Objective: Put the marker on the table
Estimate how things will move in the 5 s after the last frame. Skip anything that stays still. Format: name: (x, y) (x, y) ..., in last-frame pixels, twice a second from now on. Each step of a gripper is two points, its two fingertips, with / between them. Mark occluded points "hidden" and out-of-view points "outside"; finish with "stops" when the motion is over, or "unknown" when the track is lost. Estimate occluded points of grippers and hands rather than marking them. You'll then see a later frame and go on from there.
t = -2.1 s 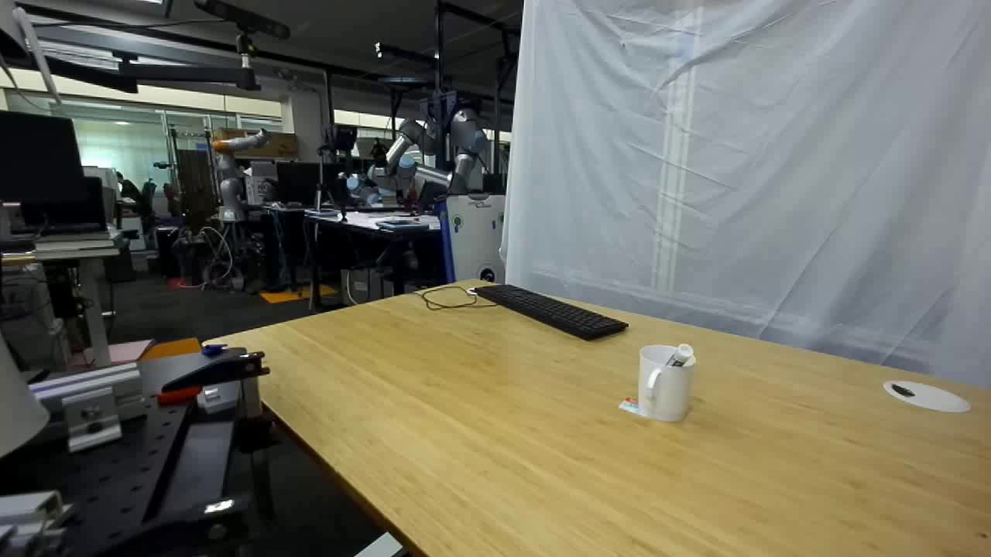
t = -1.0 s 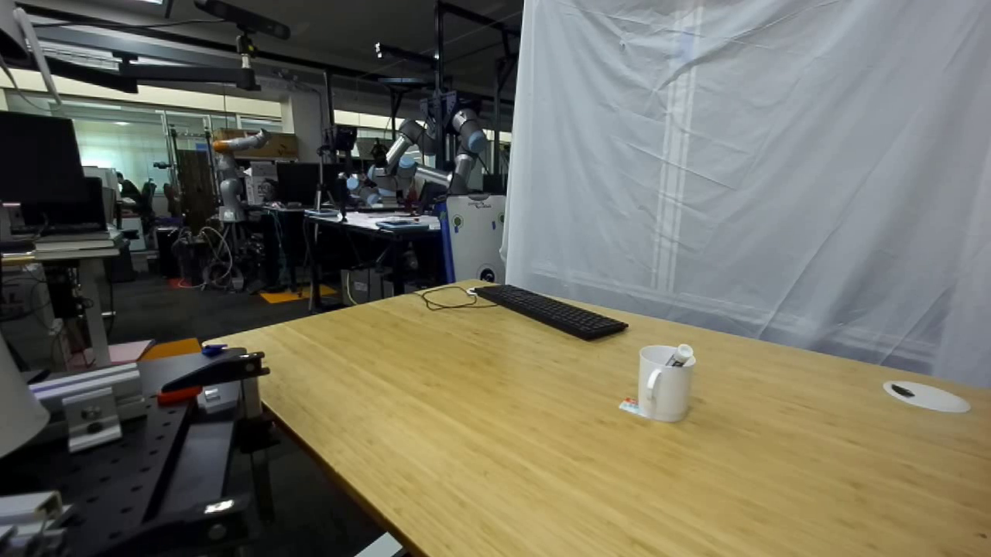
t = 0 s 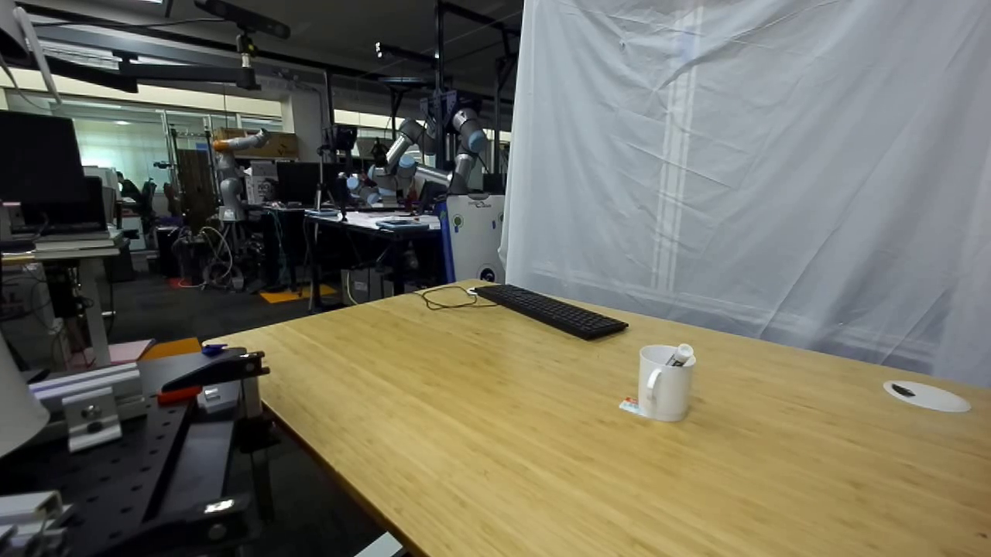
gripper: outside outside (634, 31)/(553, 73) (698, 101)/(615, 133) (707, 157)/(619, 181) (718, 170)/(632, 193) (722, 169)/(636, 193) (722, 185)/(639, 206) (706, 261)/(634, 272) (696, 301)/(630, 305) (714, 310)/(648, 313)

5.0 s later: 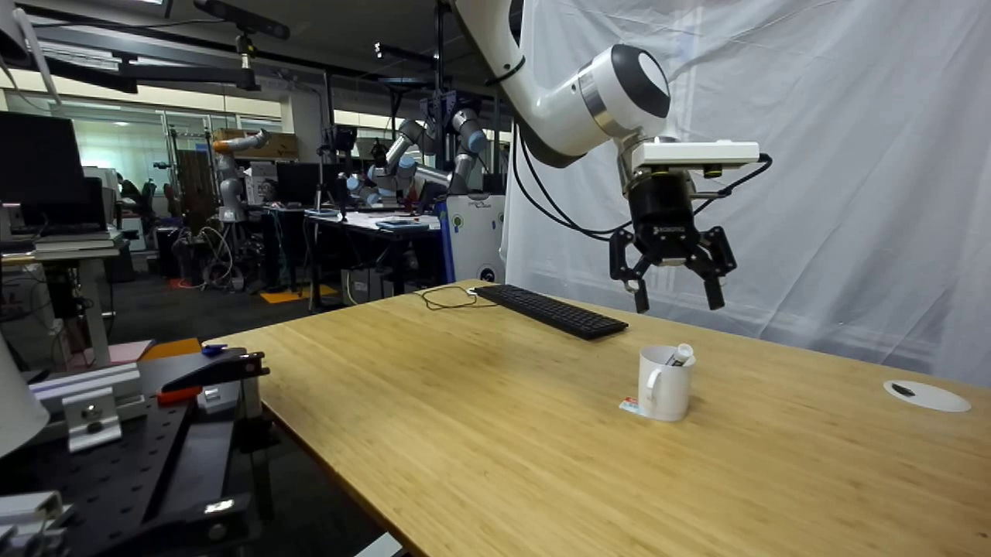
black and white marker: (669, 371) (669, 371) (669, 371) (669, 371) (670, 370) (676, 363) (681, 356) (678, 320) (672, 273) (650, 242) (630, 236)
gripper: (714, 310)/(648, 313) (725, 328)/(661, 333) (714, 342)/(653, 346) (711, 359)/(649, 361) (708, 357)/(656, 359) (695, 358)/(675, 359) (699, 349)/(685, 350) (716, 293)/(701, 294) (699, 252)/(684, 254) (656, 220)/(643, 223) (631, 231)/(619, 233)

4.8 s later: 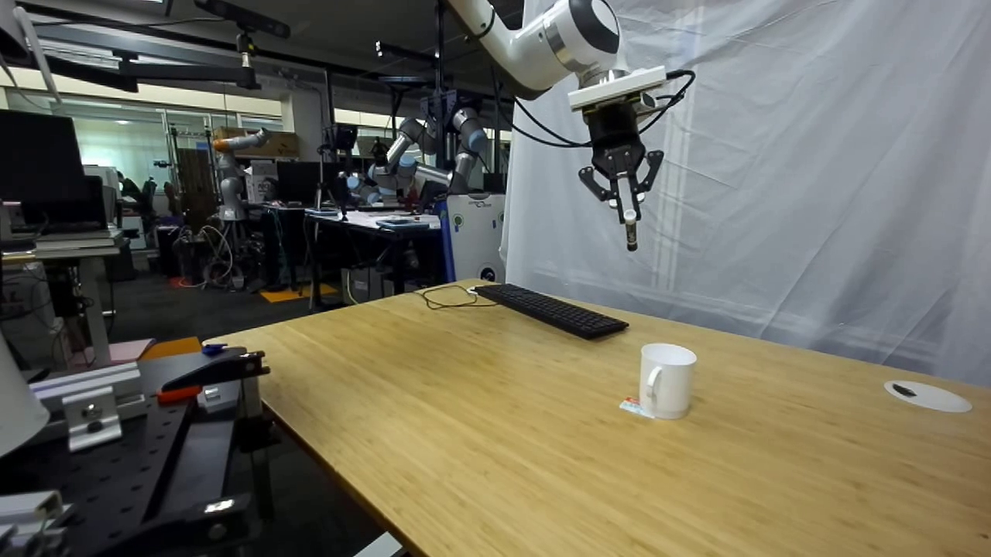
black and white marker: (630, 231) (630, 244) (629, 249) (593, 262) (562, 278) (547, 317) (541, 341) (543, 361) stops
gripper: (639, 220)/(626, 222) (633, 243)/(621, 245) (635, 241)/(623, 244) (603, 253)/(592, 255) (562, 271)/(551, 273) (557, 314)/(546, 315) (539, 342)/(528, 342) (546, 341)/(531, 342) (559, 335)/(517, 337) stops

